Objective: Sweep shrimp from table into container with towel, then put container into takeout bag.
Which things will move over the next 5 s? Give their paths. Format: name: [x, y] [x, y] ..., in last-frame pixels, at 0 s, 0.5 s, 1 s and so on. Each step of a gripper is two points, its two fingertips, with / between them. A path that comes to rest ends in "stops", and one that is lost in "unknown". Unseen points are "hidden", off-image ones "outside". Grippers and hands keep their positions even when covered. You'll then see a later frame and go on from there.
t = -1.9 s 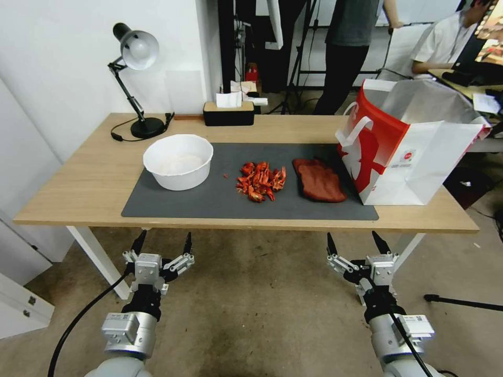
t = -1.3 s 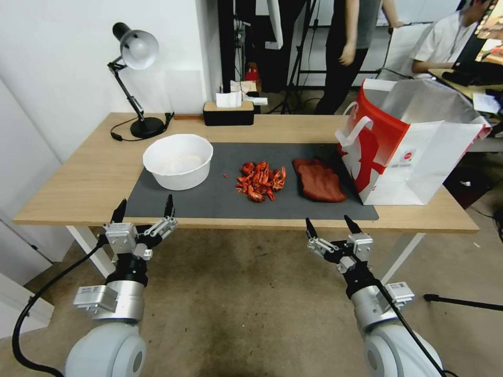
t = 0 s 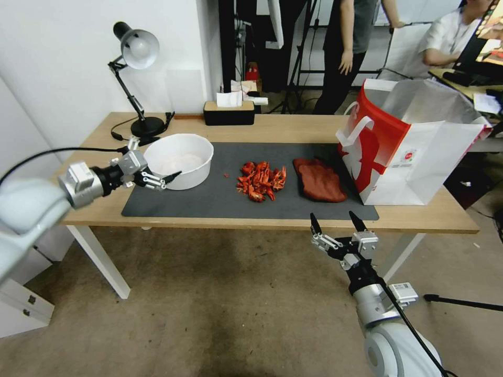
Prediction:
white plastic bowl: [178, 162] [178, 162] [178, 162] [179, 161] [180, 158] [188, 163] [206, 219] [224, 275] [228, 268] [232, 254] [242, 253]
robot's left gripper: [160, 141]/[179, 173] [179, 158]/[179, 191] [172, 159]/[163, 188] [175, 164]/[166, 185] [172, 177]/[169, 183] [172, 178]/[172, 178] [186, 211]/[186, 211] [183, 278]/[183, 278] [193, 282]/[193, 282] [203, 257]/[203, 257] [223, 257]/[222, 257]
robot's right gripper: [351, 213]/[313, 215] [355, 213]/[317, 215] [358, 215]/[320, 216] [359, 216]/[320, 217] [360, 217]/[321, 218] [358, 217]/[319, 218] [356, 216]/[317, 218] [353, 217]/[314, 220] [359, 215]/[319, 216] [363, 214]/[324, 213] [377, 196]/[340, 193]

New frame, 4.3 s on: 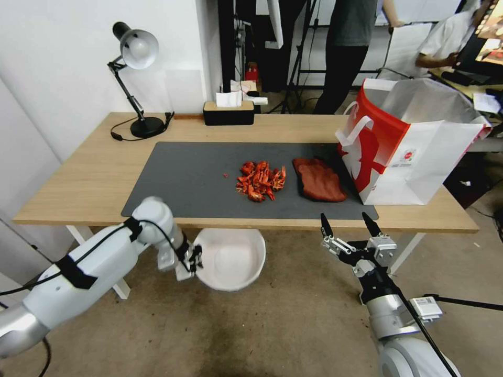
white plastic bowl: [229, 254] [238, 253] [247, 252] [256, 251] [251, 251] [246, 251] [245, 249] [242, 248] [240, 247] [247, 247] [253, 251]
reddish-brown towel: [319, 181] [319, 181] [319, 181] [319, 181] [319, 181] [319, 181] [317, 178] [314, 163] [304, 147] [293, 153] [284, 161]
robot's left gripper: [202, 264]/[201, 264] [208, 260]/[208, 260] [230, 254]/[229, 254] [225, 254]/[225, 255] [217, 256]/[217, 256] [216, 257]/[216, 257] [216, 256]/[216, 256] [213, 257]/[213, 257] [211, 256]/[211, 256] [218, 256]/[217, 256] [223, 255]/[222, 255]
robot's right gripper: [364, 214]/[324, 215] [367, 203]/[331, 199] [377, 177]/[341, 176] [355, 166]/[323, 167] [343, 173]/[312, 172] [333, 179]/[303, 178] [328, 181]/[306, 180] [317, 168]/[312, 168] [311, 143]/[310, 144] [300, 158]/[298, 159] [293, 166]/[292, 167]

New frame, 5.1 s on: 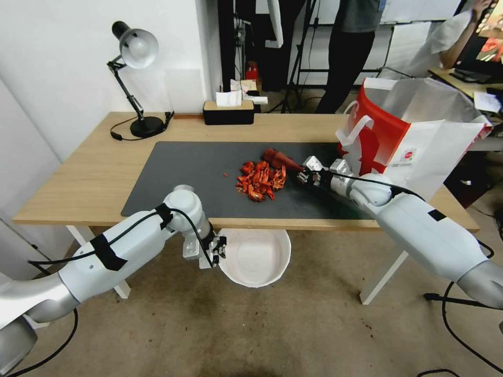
white plastic bowl: [254, 251] [256, 252] [257, 250] [256, 247] [255, 246] [252, 246] [249, 246] [246, 245] stops
reddish-brown towel: [282, 163] [279, 170] [277, 179] [274, 189] [273, 197] [274, 202] [273, 207] [272, 209] [270, 214] [269, 223] [270, 224]
pile of red shrimp: [260, 181] [258, 183] [255, 187] [251, 192] [249, 197] [247, 200] [244, 203] [243, 204] [242, 207] [241, 214] [241, 215]
robot's left gripper: [224, 255]/[224, 255] [223, 254]/[223, 254] [228, 257]/[227, 257] [227, 254]/[227, 254] [225, 253]/[225, 253] [223, 252]/[223, 252] [218, 251]/[218, 251] stops
robot's right gripper: [292, 169]/[291, 170] [286, 178]/[285, 179] [288, 190]/[287, 192] [283, 198]/[282, 199] [283, 204]/[282, 206] [282, 211]/[282, 213] [284, 215]/[283, 217] [283, 215]/[282, 217] [280, 223]/[280, 225] [277, 232]/[276, 234] [280, 229]/[279, 232]

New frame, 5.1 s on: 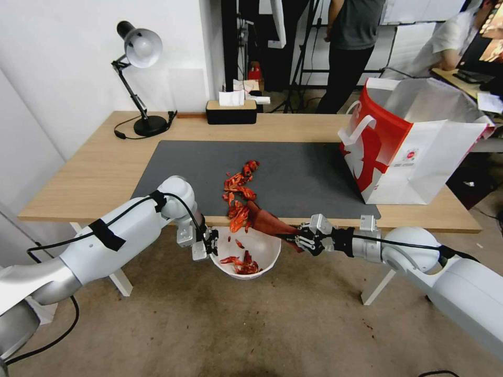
white plastic bowl: [244, 245] [244, 245] [246, 245] [246, 245] [242, 246] [237, 247] [233, 247] [231, 246] [228, 245] stops
reddish-brown towel: [270, 224] [274, 231] [275, 231] [278, 186] [288, 140] [282, 145] [263, 154] [251, 161] [240, 170] [234, 178] [232, 184]
pile of red shrimp: [240, 215] [240, 218] [241, 223] [242, 223] [240, 223] [238, 223] [236, 224] [235, 224] [233, 225] [230, 227] [229, 229]
robot's left gripper: [215, 251]/[215, 251] [216, 251]/[216, 251] [218, 251]/[217, 251] [217, 252]/[217, 252] [214, 253]/[214, 253] [207, 254]/[207, 254] [204, 254]/[204, 254] [202, 254]/[202, 254] [200, 253]/[200, 253] stops
robot's right gripper: [280, 231]/[280, 233] [284, 238]/[283, 240] [285, 235]/[284, 237] [285, 194]/[285, 195] [301, 144]/[299, 145] [285, 148]/[283, 149] [267, 161]/[266, 163] [257, 167]/[256, 169] [249, 175]/[249, 177] [244, 183]/[244, 185] [245, 188]/[244, 190]

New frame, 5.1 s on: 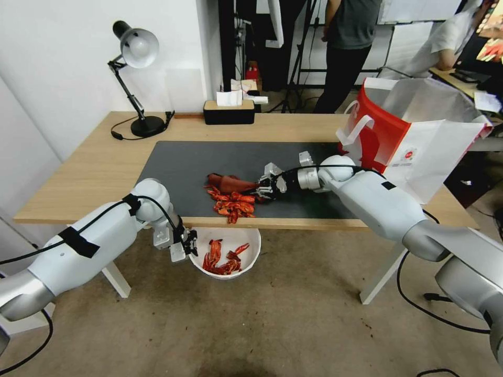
white plastic bowl: [224, 245] [222, 245] [222, 246] [223, 246] [223, 247] [222, 247] [221, 247] [217, 246] [213, 246] [210, 244] [207, 243]
reddish-brown towel: [232, 185] [226, 193] [226, 198] [227, 203] [228, 209] [232, 218] [233, 211] [224, 192] [216, 173] [203, 198] [203, 211]
pile of red shrimp: [229, 230] [226, 233] [225, 239] [224, 244] [222, 249] [222, 255] [220, 255] [217, 254] [214, 254] [212, 253] [208, 254]
robot's left gripper: [196, 253]/[196, 253] [193, 254]/[193, 254] [192, 255]/[192, 255] [196, 259]/[196, 259] [194, 256]/[194, 257] [193, 257]/[193, 257] [191, 257]/[191, 257] [186, 256]/[186, 256] [184, 256]/[184, 256] [181, 255]/[181, 255] [178, 255]/[178, 255]
robot's right gripper: [244, 189]/[244, 191] [240, 199]/[240, 201] [240, 202]/[240, 204] [240, 204]/[240, 206] [240, 212]/[240, 214] [244, 224]/[244, 226] [247, 209]/[247, 211] [237, 159]/[236, 160] [225, 175]/[224, 177] [212, 202]/[211, 204] [216, 212]/[216, 214]

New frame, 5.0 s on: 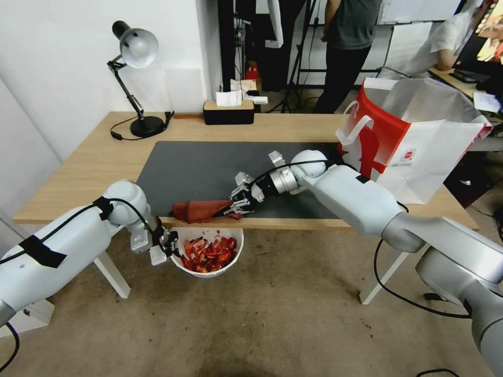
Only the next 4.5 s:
white plastic bowl: [207, 243] [205, 244] [205, 246] [209, 250] [211, 256] [203, 268] [199, 276] [199, 278] [198, 259] [200, 216]
reddish-brown towel: [203, 211] [240, 179] [276, 157] [307, 173] [331, 185] stops
pile of red shrimp: [208, 254] [207, 255] [207, 257] [210, 261] [211, 268] [205, 281] [202, 290] [203, 292] [203, 273] [209, 232]
robot's left gripper: [178, 255]/[178, 255] [176, 256]/[176, 256] [175, 257]/[175, 257] [178, 261]/[178, 261] [182, 266]/[182, 266] [172, 282]/[172, 282] [170, 289]/[169, 289] [169, 293]/[168, 294] [163, 274]/[163, 274] [170, 234]/[170, 235]
robot's right gripper: [216, 212]/[216, 214] [213, 165]/[212, 166] [316, 156]/[314, 157] [343, 171]/[331, 173] [360, 167]/[328, 172] [344, 179]/[310, 185] [391, 240]/[348, 232] [378, 267]/[338, 260] [366, 262]/[327, 257] [359, 259]/[321, 256]

